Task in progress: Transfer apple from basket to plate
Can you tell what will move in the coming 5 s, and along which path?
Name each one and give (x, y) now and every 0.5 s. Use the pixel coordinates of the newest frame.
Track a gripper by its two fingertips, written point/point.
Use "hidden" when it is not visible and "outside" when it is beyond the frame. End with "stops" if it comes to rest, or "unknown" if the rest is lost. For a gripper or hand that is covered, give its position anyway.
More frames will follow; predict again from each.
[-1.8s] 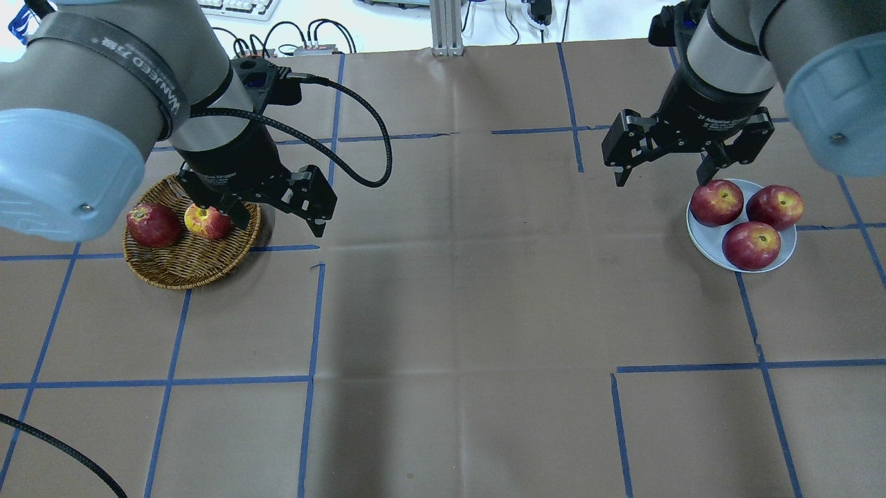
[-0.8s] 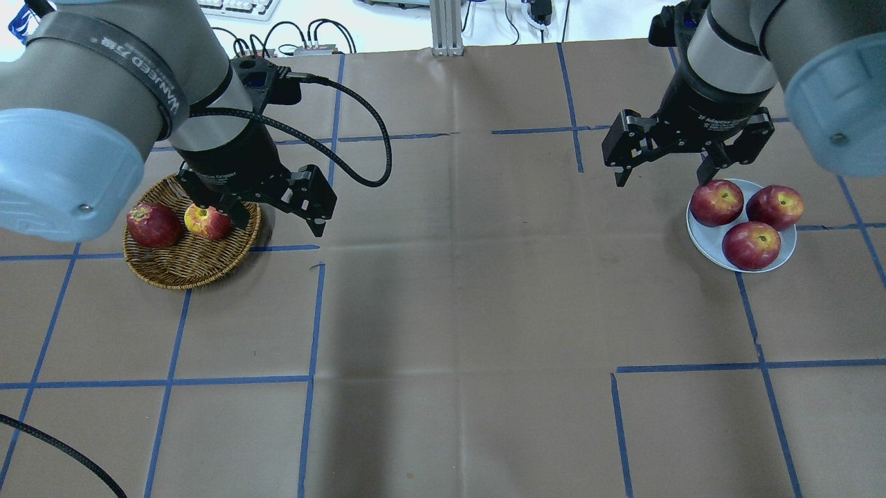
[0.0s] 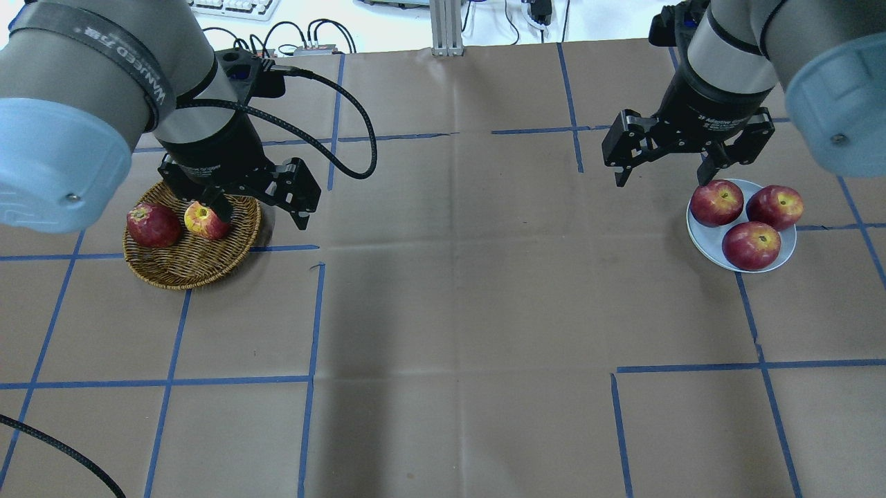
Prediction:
yellow-red apple: (208, 219) (208, 219) (208, 219) (208, 219) (208, 219) (210, 225) (207, 220) (278, 216) (366, 213) (432, 212) (462, 216)
robot's left gripper: (233, 217)/(303, 223) (217, 198)/(276, 205) (182, 182)/(231, 193) (181, 187)/(224, 198) (195, 204)/(236, 214) (205, 222)/(242, 231) (209, 217)/(233, 223) (235, 195)/(260, 199) (343, 203)/(369, 202) (440, 212)/(467, 210) (454, 216)/(480, 215)

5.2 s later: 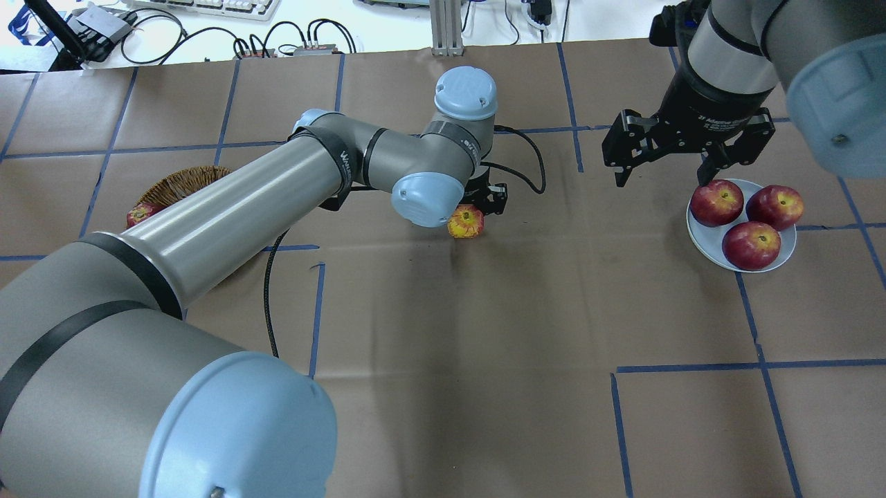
robot's left gripper: (451, 220)/(476, 219) (445, 227)/(472, 227) (435, 224)/(481, 225) (423, 205)/(471, 204) (367, 175)/(427, 173) (280, 171)/(351, 180) (223, 202)/(291, 213) (207, 242)/(274, 250) (200, 246)/(269, 254) stops
robot's right gripper: (622, 179)/(698, 179) (622, 179)/(698, 179) (622, 180)/(697, 180) (621, 179)/(696, 179) (620, 177)/(695, 178) (617, 173)/(692, 173) (545, 157)/(615, 158) (447, 169)/(509, 173) (428, 198)/(482, 203) (432, 212)/(482, 217) (436, 220)/(483, 224)

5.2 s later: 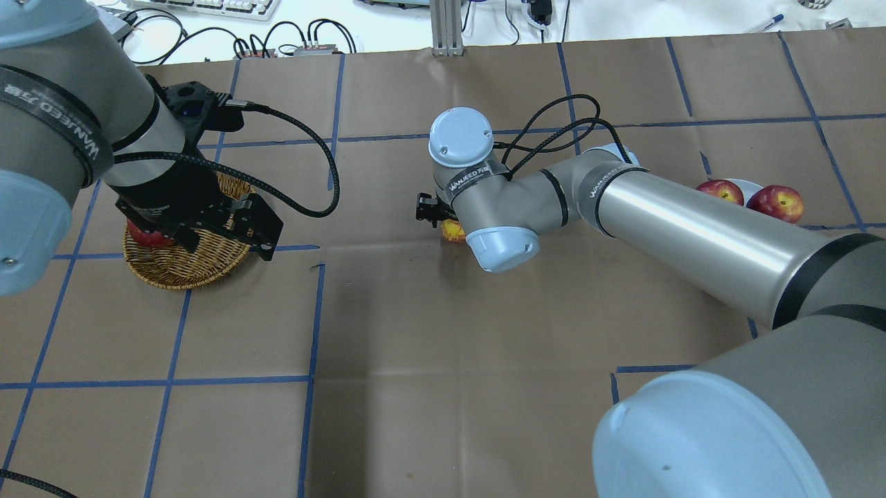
yellow-red apple: (460, 223) (466, 206) (541, 181) (664, 150) (747, 157) (777, 193) (776, 205) (769, 202) stops
robot's right gripper: (440, 220)/(486, 224) (450, 215)/(480, 217) (500, 164)/(530, 167) (633, 140)/(666, 138) (743, 169)/(774, 163) (756, 205)/(784, 200) (752, 209)/(780, 204) (751, 198)/(794, 190) (745, 159)/(798, 148) (698, 126)/(760, 120) (631, 141)/(702, 137)

